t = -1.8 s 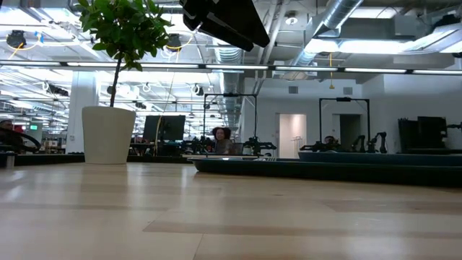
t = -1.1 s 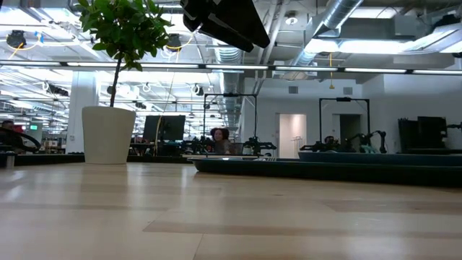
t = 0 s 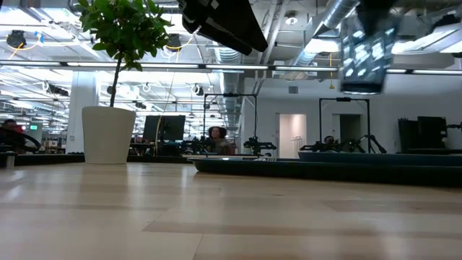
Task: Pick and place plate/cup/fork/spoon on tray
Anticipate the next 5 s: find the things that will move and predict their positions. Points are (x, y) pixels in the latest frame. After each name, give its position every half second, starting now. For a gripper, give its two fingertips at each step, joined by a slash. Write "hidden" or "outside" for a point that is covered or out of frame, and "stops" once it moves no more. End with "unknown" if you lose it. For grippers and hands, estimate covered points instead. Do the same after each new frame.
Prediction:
blue textured glass cup: (367, 56) (344, 72) (357, 112) (341, 127) (332, 136) (332, 140) stops
left gripper: (263, 50)/(248, 53) (263, 50)/(248, 53) (263, 50)/(248, 53) (263, 50)/(248, 53) (263, 50)/(248, 54) (263, 51)/(248, 54) (264, 50)/(249, 54) (265, 49)/(249, 54) (265, 50)/(250, 54) (224, 6)/(220, 8) outside
right gripper: (368, 35)/(372, 36) (349, 61)/(352, 62) (368, 100)/(372, 100) (354, 119)/(357, 119) (346, 129)/(349, 129) (343, 131)/(348, 131) (343, 129)/(351, 128) (342, 123)/(351, 123) (343, 56)/(349, 64) (363, 2)/(359, 12) outside

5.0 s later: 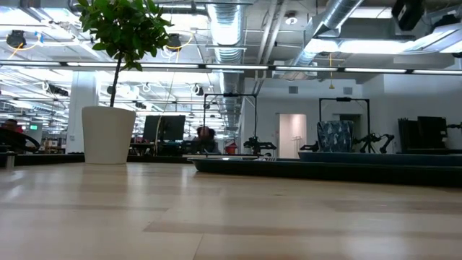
left gripper: outside outside outside (129, 20)/(136, 48) (126, 31)/(139, 57) (110, 12)/(123, 43) (86, 30)/(112, 50) (82, 27)/(110, 51) stops
right gripper: outside outside outside (378, 31)/(369, 45) (368, 61)/(361, 72) stops

